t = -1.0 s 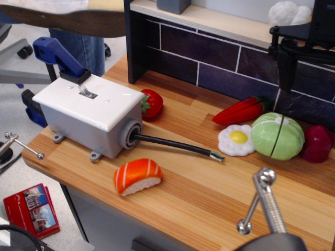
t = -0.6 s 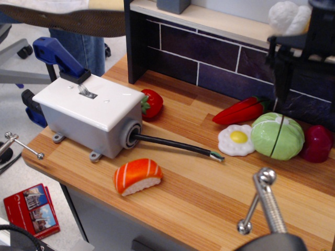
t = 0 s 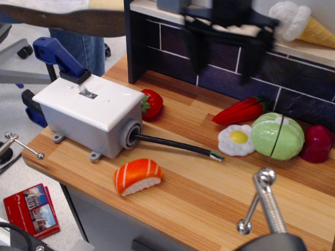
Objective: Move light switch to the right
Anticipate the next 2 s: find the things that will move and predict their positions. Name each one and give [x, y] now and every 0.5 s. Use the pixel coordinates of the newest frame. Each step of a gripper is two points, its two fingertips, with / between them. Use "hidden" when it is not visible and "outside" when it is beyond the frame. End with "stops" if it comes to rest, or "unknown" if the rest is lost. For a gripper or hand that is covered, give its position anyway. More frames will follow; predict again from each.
black robot gripper: [198, 73]/[245, 84] [119, 62]/[159, 73] [68, 74]/[104, 83] [66, 83]/[102, 95] [65, 92]/[100, 107]

